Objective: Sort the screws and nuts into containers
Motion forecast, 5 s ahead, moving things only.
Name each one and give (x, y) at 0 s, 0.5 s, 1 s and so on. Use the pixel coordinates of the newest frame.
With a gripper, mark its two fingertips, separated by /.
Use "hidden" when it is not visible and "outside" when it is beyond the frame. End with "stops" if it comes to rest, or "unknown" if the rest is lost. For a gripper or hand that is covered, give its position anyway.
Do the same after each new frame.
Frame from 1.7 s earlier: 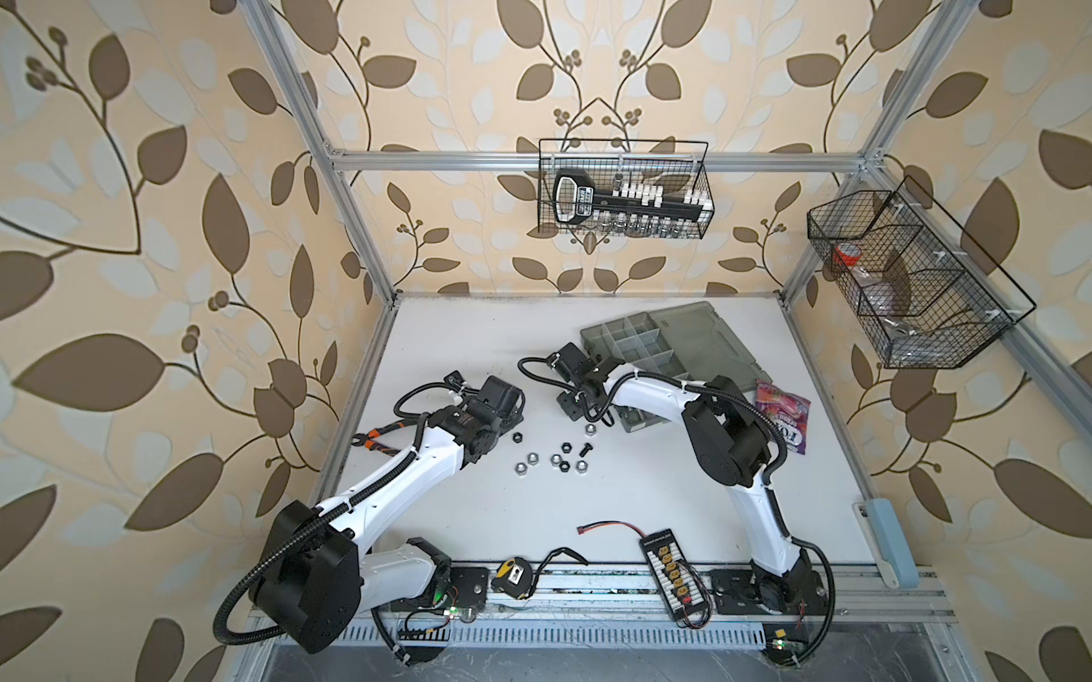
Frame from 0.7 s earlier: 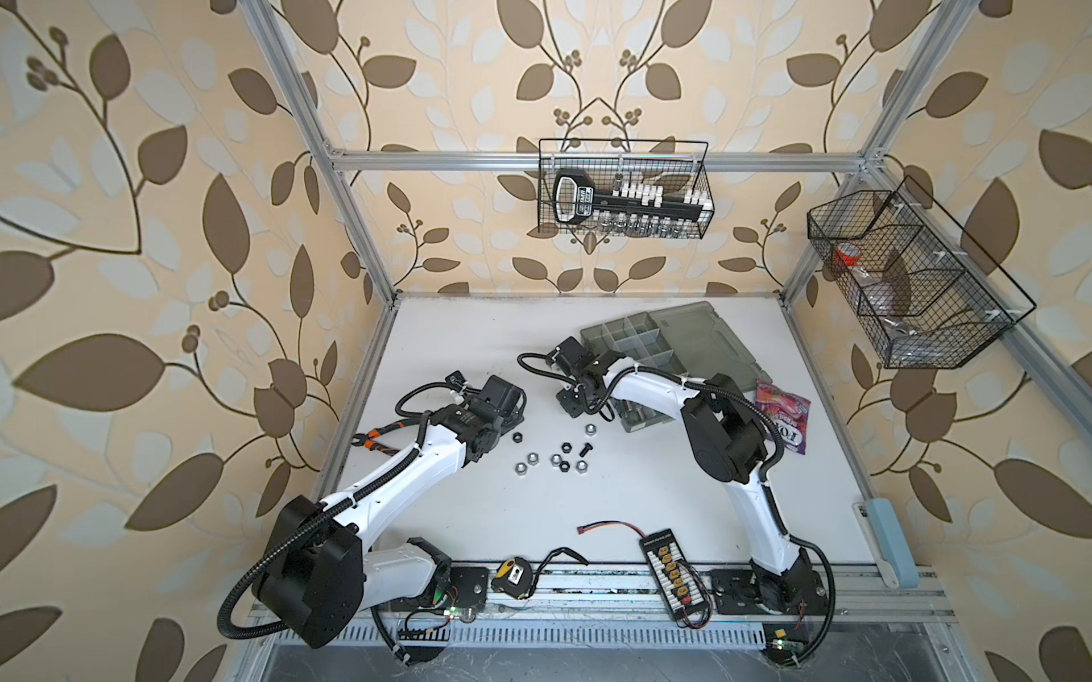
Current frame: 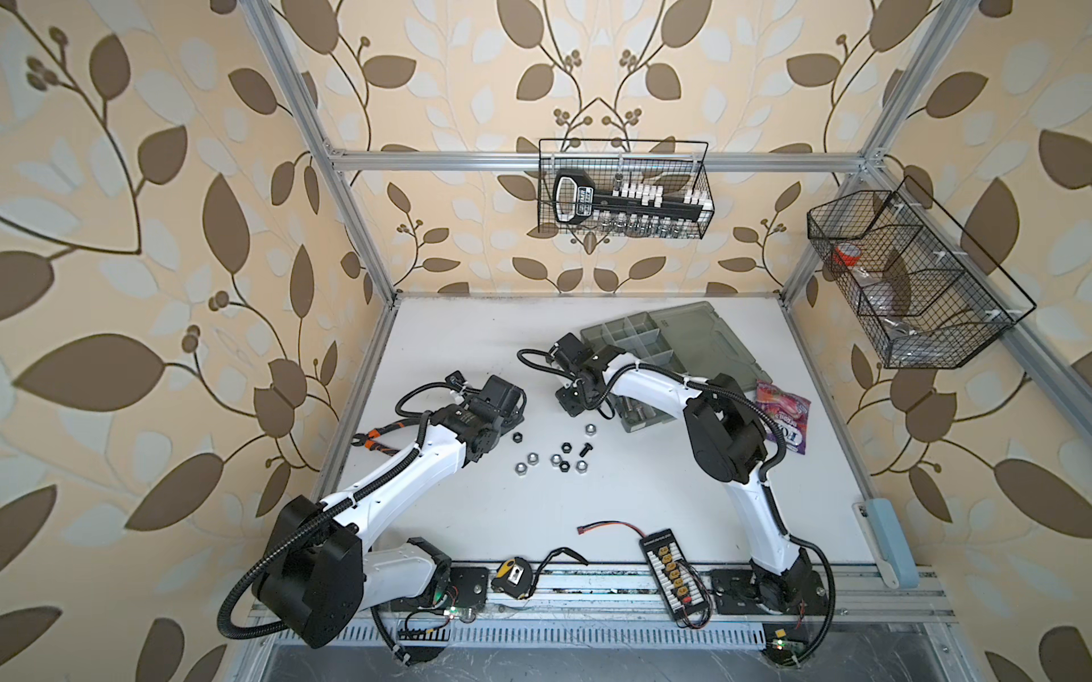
robot's right gripper: (571, 404)/(574, 402) (570, 384)/(574, 382) (596, 338)/(599, 337) (602, 352)/(605, 352) (601, 355)/(612, 352) (602, 364)/(615, 360) (590, 439)/(606, 433) (581, 464)/(598, 460) (575, 465)/(594, 460) (576, 453)/(588, 450) (582, 450)/(590, 447)

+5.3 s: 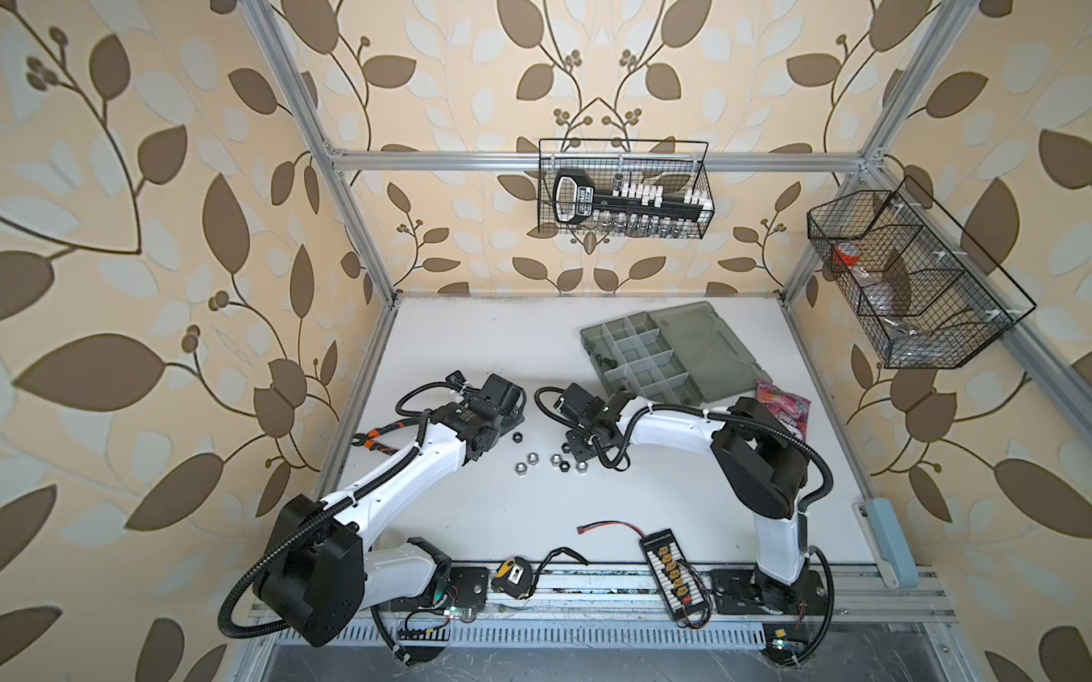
robot's left gripper: (468, 434)/(506, 410) (468, 434)/(506, 410) (468, 434)/(506, 410) (467, 435)/(506, 410) (467, 434)/(506, 411) (469, 429)/(508, 406) (476, 426)/(508, 409) (478, 411)/(502, 396) (478, 409)/(494, 399) (483, 408)/(491, 402) (486, 405)/(490, 403)
robot's right gripper: (584, 448)/(588, 446) (587, 437)/(590, 435) (595, 348)/(598, 347) (606, 349)/(609, 348) (604, 356)/(611, 354) (603, 356)/(613, 353) (615, 344)/(639, 341) (622, 358)/(663, 354) stops

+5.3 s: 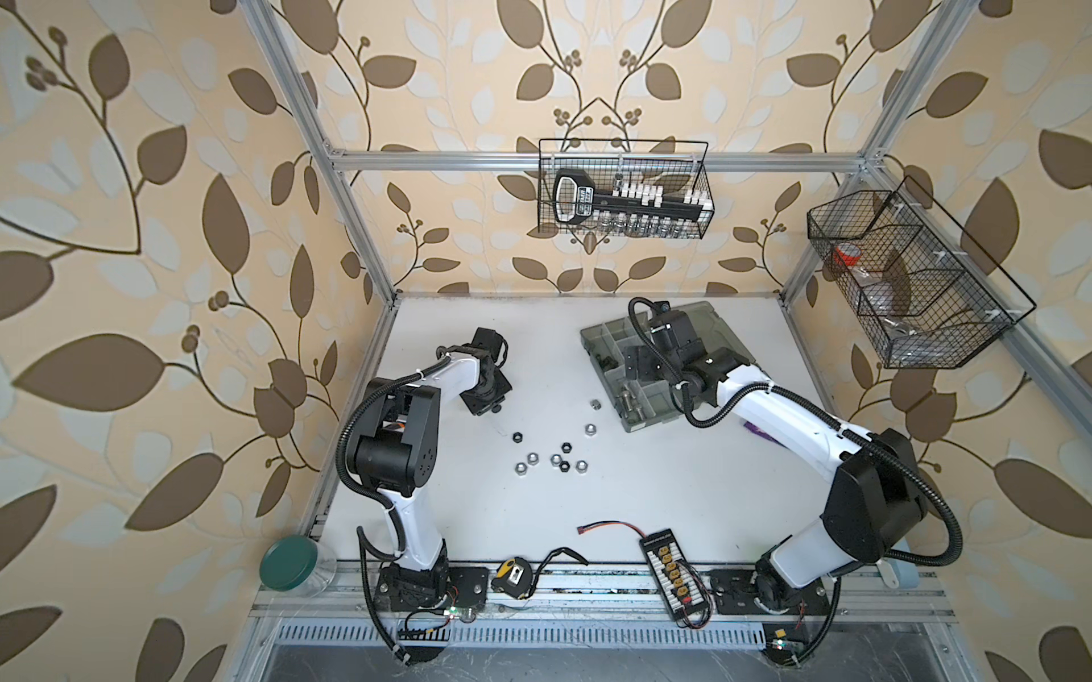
black nut: (495, 407) hidden hidden hidden hidden (595, 338) stops
robot's left gripper: (493, 404)/(497, 401) (573, 351)/(576, 349) (597, 339)/(601, 338) (601, 342)/(608, 338) (591, 346)/(608, 338) (534, 354)/(571, 336) (473, 399)/(512, 376) (459, 423)/(498, 399) stops
robot's right gripper: (627, 358)/(669, 356) (638, 360)/(682, 359) (640, 363)/(683, 363) (639, 364)/(683, 363) (634, 366)/(677, 365) (612, 386)/(647, 380) (589, 413)/(606, 407) (580, 402)/(597, 396) (587, 406)/(604, 399) (590, 410)/(602, 404) (593, 407)/(596, 405)

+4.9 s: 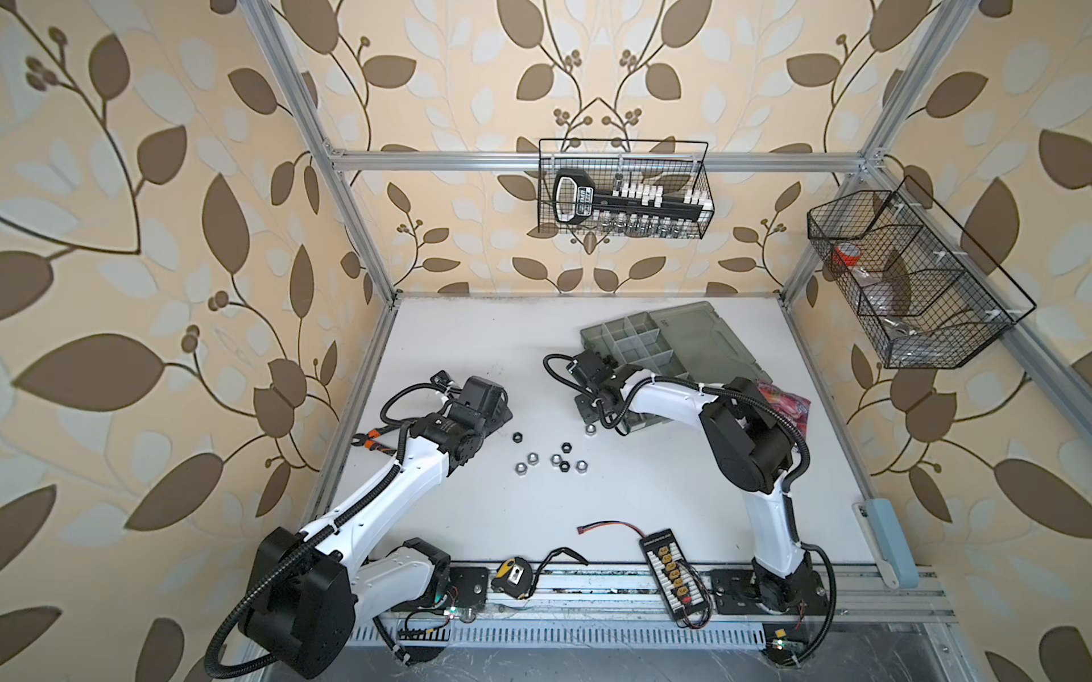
robot's right gripper: (592, 408)/(597, 406) (592, 398)/(596, 396) (625, 360)/(629, 359) (658, 388)/(662, 387) (659, 395)/(663, 394) (654, 402)/(663, 402) (652, 396)/(663, 395) (600, 407)/(611, 403) (583, 428)/(601, 420) (585, 433)/(604, 424) (587, 436)/(604, 429)

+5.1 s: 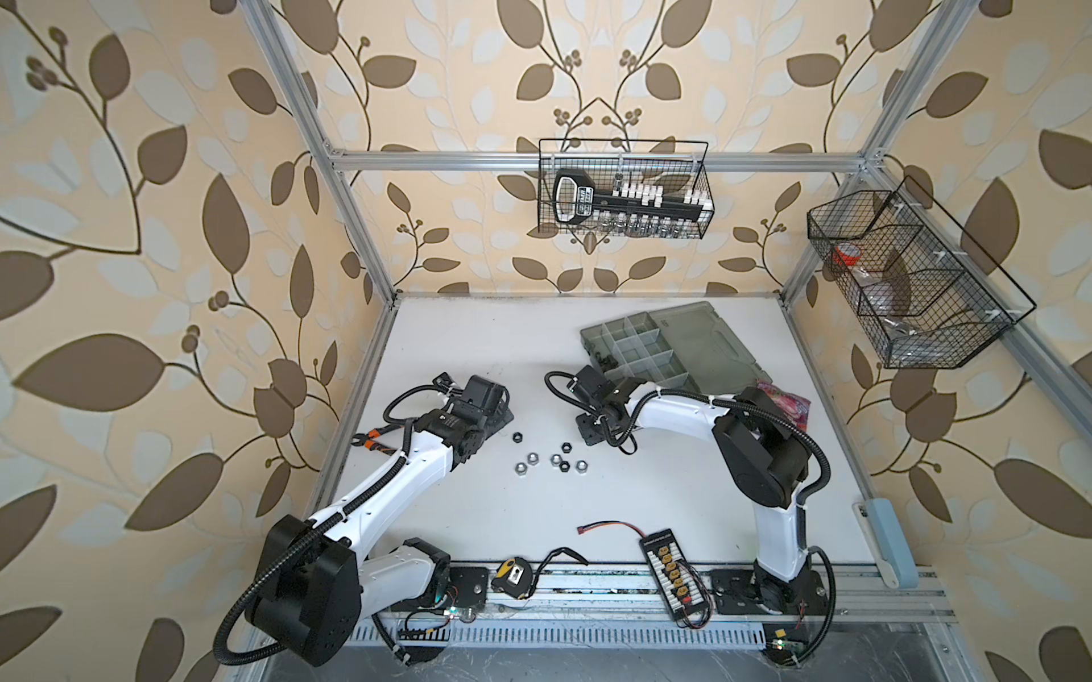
robot's right gripper: (587, 434)/(602, 428) (586, 432)/(597, 427) (587, 431)/(595, 427) (593, 405)/(602, 402) (646, 381)/(656, 381) (655, 393)/(664, 393) (653, 394)/(666, 395) (640, 398)/(654, 397) (596, 427)/(611, 421) (578, 462)/(596, 452) (577, 474)/(595, 463)

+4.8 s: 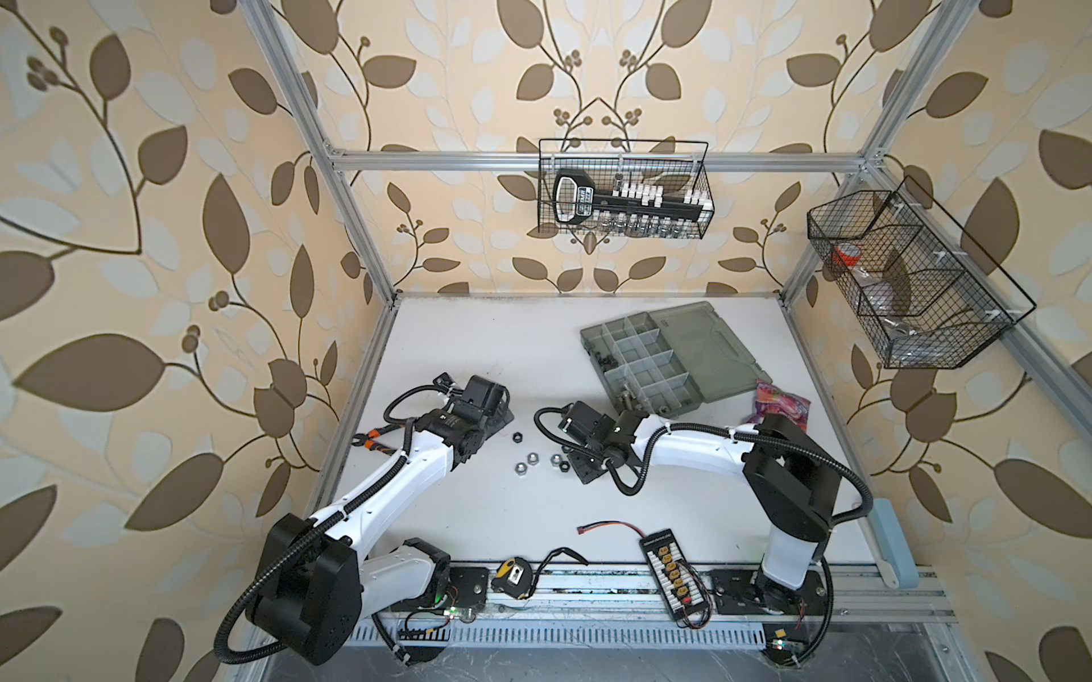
robot's right gripper: (576, 470)/(594, 459) (576, 473)/(592, 463) (578, 471)/(589, 464) (580, 471)/(587, 466) (590, 445)/(598, 441) (642, 393)/(651, 392) (657, 388)/(665, 387) (653, 391)/(668, 390) (642, 388)/(657, 386) (576, 444)/(589, 436) (556, 461)/(569, 451)

